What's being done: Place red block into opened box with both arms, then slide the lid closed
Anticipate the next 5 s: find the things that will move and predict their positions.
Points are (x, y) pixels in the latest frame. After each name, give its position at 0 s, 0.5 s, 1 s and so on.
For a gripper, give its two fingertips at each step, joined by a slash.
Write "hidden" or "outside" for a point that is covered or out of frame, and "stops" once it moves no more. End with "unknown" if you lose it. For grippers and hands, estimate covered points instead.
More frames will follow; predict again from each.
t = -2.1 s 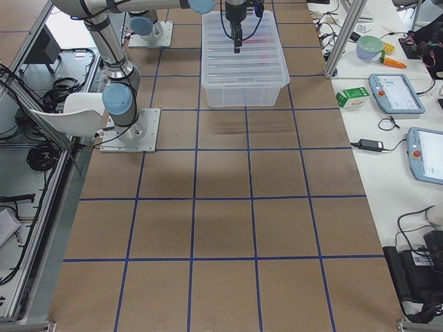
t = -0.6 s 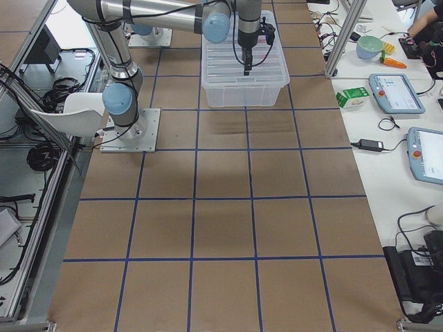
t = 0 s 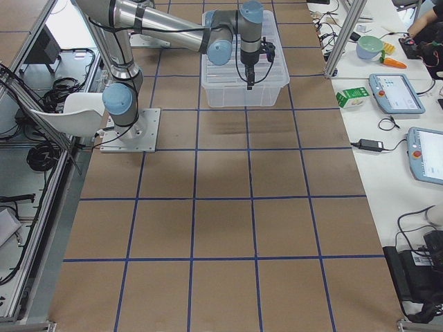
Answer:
clear plastic box lid: (242, 47) (242, 48) (242, 48) (242, 49) (242, 54) (243, 58) (243, 62) (243, 66) (244, 70) (244, 73) (244, 75)
right gripper: (249, 90)/(249, 87) (250, 94)/(250, 91) (251, 98)/(252, 95) (252, 103)/(253, 100) (253, 109)/(254, 106) (254, 114)/(255, 110) (255, 119)/(255, 115) (254, 125)/(255, 121) (254, 130)/(255, 126) (253, 133)/(254, 129) (253, 136)/(253, 131)
left gripper: outside outside outside (243, 10)/(243, 7) (243, 17)/(243, 14) (243, 20)/(243, 17) (244, 20)/(244, 18) (245, 11)/(245, 9) (247, 4)/(247, 2) (247, 7)/(247, 5) (248, 10)/(248, 8)

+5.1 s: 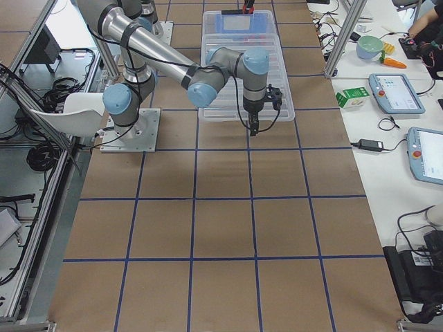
right gripper: (253, 136)/(253, 132) (256, 120)/(256, 116) (255, 100)/(255, 97) (249, 79)/(249, 76) (250, 68)/(250, 65) (251, 57)/(251, 54) (251, 54)/(251, 51) (251, 54)/(251, 51) (253, 59)/(253, 56) (258, 76)/(258, 73) (255, 103)/(256, 100)
left gripper: (248, 11)/(248, 8) (245, 19)/(245, 16) (243, 30)/(243, 27) (242, 41)/(242, 38) (241, 39)/(241, 36) (241, 37)/(241, 34) outside outside outside outside outside

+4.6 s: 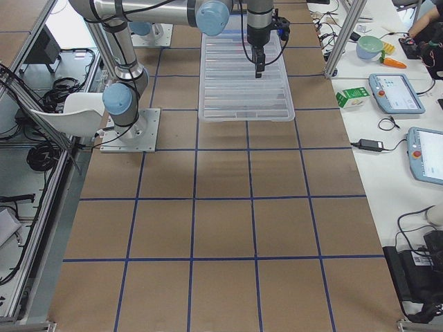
clear plastic box lid: (244, 75) (244, 75) (244, 75) (244, 75) (244, 73) (244, 71) (243, 67) (243, 60) (242, 54) (242, 48) (242, 47)
right gripper: (258, 78)/(258, 75) (255, 107)/(256, 103) (252, 134)/(253, 130) (249, 142)/(251, 138) (248, 140)/(250, 136) (248, 138)/(249, 133) (247, 132)/(249, 127) (248, 122)/(249, 118) (249, 112)/(250, 109) (249, 103)/(250, 99) (249, 89)/(250, 85)

